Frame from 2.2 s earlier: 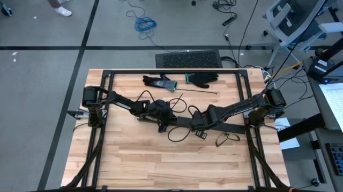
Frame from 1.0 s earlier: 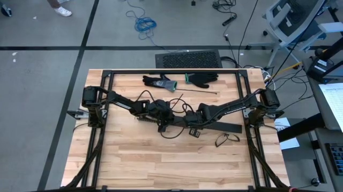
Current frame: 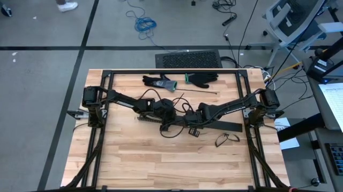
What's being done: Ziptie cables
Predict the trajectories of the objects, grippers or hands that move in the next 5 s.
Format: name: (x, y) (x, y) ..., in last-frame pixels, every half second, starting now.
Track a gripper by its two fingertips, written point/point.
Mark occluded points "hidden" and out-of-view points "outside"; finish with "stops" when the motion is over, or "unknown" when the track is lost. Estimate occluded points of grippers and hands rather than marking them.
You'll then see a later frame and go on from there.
black slotted cable duct: (190, 122) (189, 121) (189, 121) (187, 119) (186, 119) (186, 119) (185, 119) (185, 119) (185, 121) (184, 124) (184, 126)
looped black zip ties: (227, 139) (225, 142) (222, 146) (214, 154) stops
robot's left gripper: (176, 116)/(175, 125) (175, 107)/(174, 118) (166, 94)/(164, 105) (163, 94)/(162, 104) (166, 115)/(163, 125) (166, 60)/(169, 74) (152, 80)/(153, 90) (157, 95)/(157, 97) (159, 109)/(159, 109) (161, 124)/(161, 124) (159, 110)/(159, 110)
robot's right gripper: (196, 122)/(196, 122) (193, 120)/(193, 120) (193, 120)/(193, 120) (193, 119)/(193, 119) (190, 118)/(190, 118) (194, 102)/(194, 102) (192, 96)/(192, 96) (192, 96)/(192, 96) (192, 100)/(192, 100) (196, 109)/(196, 109) (196, 107)/(196, 107)

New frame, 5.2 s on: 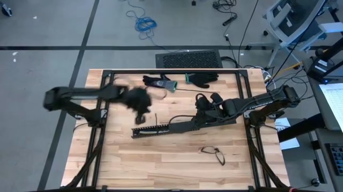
robot's left gripper: (151, 112)/(151, 112) (142, 123)/(142, 124) (143, 123)/(144, 130) (141, 129)/(143, 138) (141, 127)/(142, 137) (142, 123)/(146, 132) (146, 131)/(150, 140) (146, 134)/(150, 143) (143, 126)/(145, 137) (142, 128)/(145, 137) (145, 131)/(147, 140)
robot's right gripper: (197, 106)/(197, 106) (197, 106)/(197, 106) (198, 101)/(198, 101) (200, 97)/(200, 97) (200, 97)/(200, 97) (200, 96)/(200, 96) (200, 96)/(200, 96) (200, 96)/(200, 96) (200, 95)/(200, 95) (203, 98)/(203, 98) (202, 99)/(202, 99)

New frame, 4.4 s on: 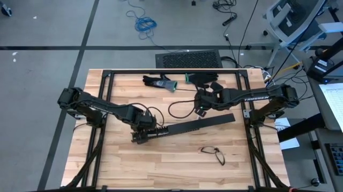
black slotted cable duct: (183, 127) (183, 127) (184, 127) (184, 127) (184, 127) (184, 127) (185, 125) (188, 120) stops
robot's left gripper: (142, 126)/(144, 136) (144, 129)/(147, 138) (142, 130)/(145, 139) (145, 130)/(147, 139) (146, 130)/(147, 138) (146, 129)/(147, 137) (147, 128)/(148, 137) (151, 121)/(153, 129) stops
robot's right gripper: (202, 97)/(202, 97) (203, 99)/(203, 99) (202, 99)/(202, 99) (202, 99)/(202, 99) (203, 106)/(203, 106) (202, 115)/(202, 115) (192, 123)/(192, 123) (192, 120)/(192, 120) (193, 115)/(193, 115) stops

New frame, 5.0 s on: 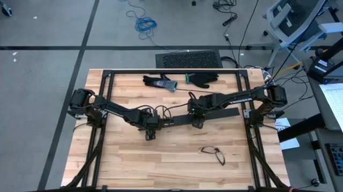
robot's right gripper: (195, 116)/(195, 116) (185, 118)/(185, 118) (178, 120)/(178, 120) (173, 122)/(173, 122) (180, 117)/(180, 117) (189, 114)/(189, 114) (182, 118)/(182, 118) (171, 120)/(171, 120) (167, 113)/(167, 113) (199, 107)/(199, 107) (200, 114)/(200, 114)

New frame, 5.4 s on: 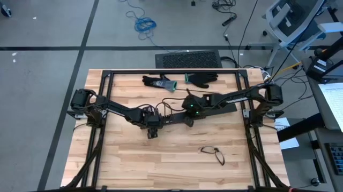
robot's right gripper: (186, 118)/(186, 118) (180, 118)/(180, 118) (188, 107)/(188, 107) (195, 110)/(195, 110) (189, 121)/(189, 121) (184, 121)/(184, 121) (191, 114)/(191, 114) (188, 112)/(188, 112) (193, 118)/(193, 118) (192, 116)/(192, 116) (181, 120)/(181, 120)

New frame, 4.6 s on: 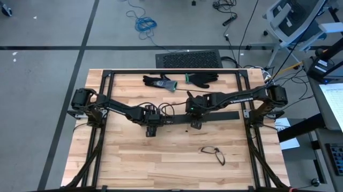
robot's left gripper: (155, 117)/(155, 125) (155, 116)/(155, 125) (155, 116)/(156, 124) (156, 114)/(156, 122) (159, 117)/(160, 125) (160, 118)/(161, 126) (161, 117)/(162, 125) (159, 116)/(160, 126) (165, 108)/(165, 120) (164, 113)/(167, 124) (173, 113)/(176, 125)
robot's right gripper: (192, 116)/(192, 116) (179, 121)/(179, 121) (175, 117)/(175, 117) (185, 105)/(185, 105) (190, 103)/(190, 103) (193, 105)/(193, 105) (193, 105)/(193, 105) (193, 103)/(193, 103) (195, 105)/(195, 105) (198, 107)/(198, 107) (199, 107)/(199, 107)

